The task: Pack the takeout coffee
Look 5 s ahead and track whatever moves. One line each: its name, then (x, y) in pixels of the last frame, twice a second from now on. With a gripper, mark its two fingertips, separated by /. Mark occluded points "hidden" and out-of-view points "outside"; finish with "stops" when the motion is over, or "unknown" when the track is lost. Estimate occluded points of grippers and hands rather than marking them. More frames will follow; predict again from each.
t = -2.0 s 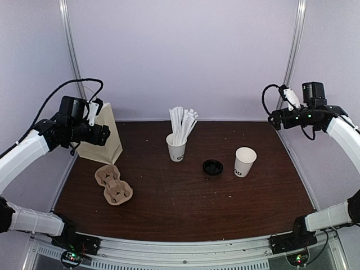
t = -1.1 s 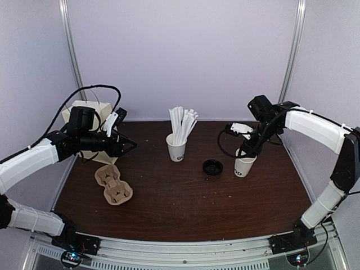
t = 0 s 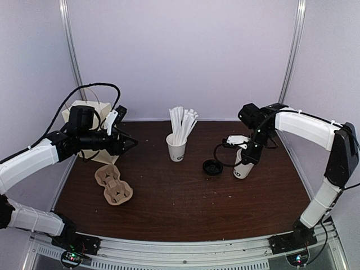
white paper coffee cup: (244, 164) (212, 182) (198, 190) (197, 191) stops
black plastic lid: (213, 167) hidden hidden hidden (213, 167) (213, 167) (213, 168) (221, 161) (216, 151) (208, 140) (207, 136)
robot's left gripper: (131, 137)/(138, 143) (130, 137)/(137, 143) (130, 138)/(137, 144) (131, 137)/(140, 145) (132, 139)/(141, 147) (132, 139)/(141, 147) (133, 140)/(142, 148) (134, 141)/(142, 148) (172, 145)/(179, 163) (200, 143)/(211, 177) (197, 131)/(213, 160)
robot's right gripper: (244, 164)/(244, 163) (215, 191)/(215, 191) (204, 195)/(202, 188) (225, 163)/(226, 159) (219, 173)/(219, 167) (217, 177)/(217, 171) (216, 176)/(216, 172) (220, 170)/(220, 168) (219, 147)/(219, 145) (210, 138)/(209, 138) (210, 131)/(209, 131)

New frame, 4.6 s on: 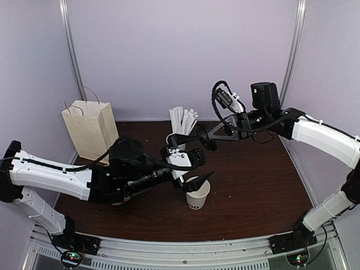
black plastic lid: (206, 137) (207, 135) (209, 134) (209, 133) (210, 134) (210, 137) (205, 153) (200, 168) (198, 179) (198, 183) (197, 183)
robot's left gripper: (198, 137)/(212, 170) (195, 129)/(212, 157) (193, 127)/(209, 153) (198, 124)/(214, 149) (199, 124)/(215, 147) (200, 127)/(214, 147) (197, 136)/(207, 154) (194, 160)/(201, 178) (192, 173)/(196, 190) stops
robot's right gripper: (209, 136)/(208, 136) (211, 131)/(209, 132) (213, 131)/(211, 132) (213, 130)/(211, 130) (213, 131)/(211, 131) (225, 125)/(221, 127) (237, 152)/(239, 148) (239, 165)/(242, 160) (245, 161)/(248, 156) stops

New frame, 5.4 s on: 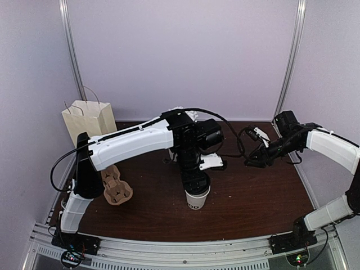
robot's left gripper: (192, 175)/(196, 192) (191, 175)/(195, 193) (192, 178)/(196, 196) (193, 175)/(198, 196) (175, 151)/(187, 170) (175, 169)/(191, 171) (179, 175)/(193, 175) (184, 182)/(196, 181) (185, 183)/(196, 182) (188, 184)/(197, 183) (184, 179)/(196, 181)
robot's right gripper: (245, 164)/(249, 159) (245, 165)/(248, 160) (244, 165)/(248, 161) (244, 166)/(247, 161) (244, 146)/(248, 141) (220, 166)/(223, 166) (212, 178)/(214, 180) (209, 182)/(211, 184) (209, 184)/(210, 185) (209, 185)/(210, 186) (216, 174)/(218, 173)

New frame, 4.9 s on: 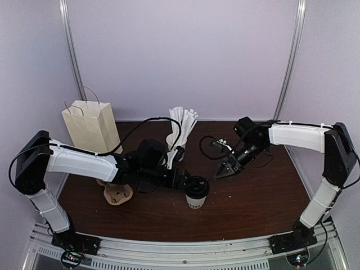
robot's left gripper: (184, 182)/(195, 183) (180, 172)/(192, 173) (180, 170)/(189, 169) (183, 174)/(190, 174) (179, 182)/(185, 181) (172, 188)/(179, 187) (174, 176)/(181, 176) (176, 179)/(183, 179) (176, 177)/(185, 176) (180, 179)/(187, 178) (180, 180)/(186, 178)
robot's right gripper: (214, 178)/(216, 178) (221, 186)/(223, 186) (211, 189)/(213, 189) (206, 193)/(209, 193) (205, 193)/(208, 194) (204, 193)/(207, 194) (205, 192)/(209, 192) stops

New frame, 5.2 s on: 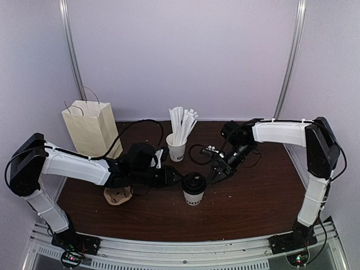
robot's left gripper: (176, 180)/(184, 179) (176, 166)/(188, 167) (182, 174)/(193, 175) (182, 176)/(192, 176) (184, 178)/(193, 177) stops
robot's right gripper: (208, 184)/(212, 183) (213, 185)/(217, 184) (206, 195)/(210, 194) (202, 193)/(207, 192) (200, 192)/(206, 192) (200, 196)/(208, 195) (206, 194)/(213, 192) (205, 188)/(209, 187) (201, 188)/(206, 188) (201, 190)/(205, 191) (201, 190)/(205, 193)

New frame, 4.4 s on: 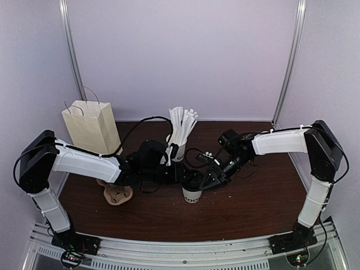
robot's left gripper: (184, 178)/(193, 176) (184, 178)/(193, 176) (184, 176)/(194, 175) (180, 160)/(193, 162) (171, 170)/(178, 169) (173, 175)/(181, 174) (174, 176)/(181, 176) (176, 176)/(184, 175) (178, 176)/(185, 174) (178, 177)/(184, 176) (174, 173)/(183, 173)
robot's right gripper: (200, 189)/(205, 190) (201, 190)/(205, 192) (203, 186)/(208, 187) (216, 163)/(220, 160) (210, 178)/(213, 179) (215, 170)/(218, 168) (224, 158)/(227, 153) (211, 179)/(214, 179) (207, 181)/(210, 183) (206, 183)/(209, 186) (205, 170)/(209, 171)

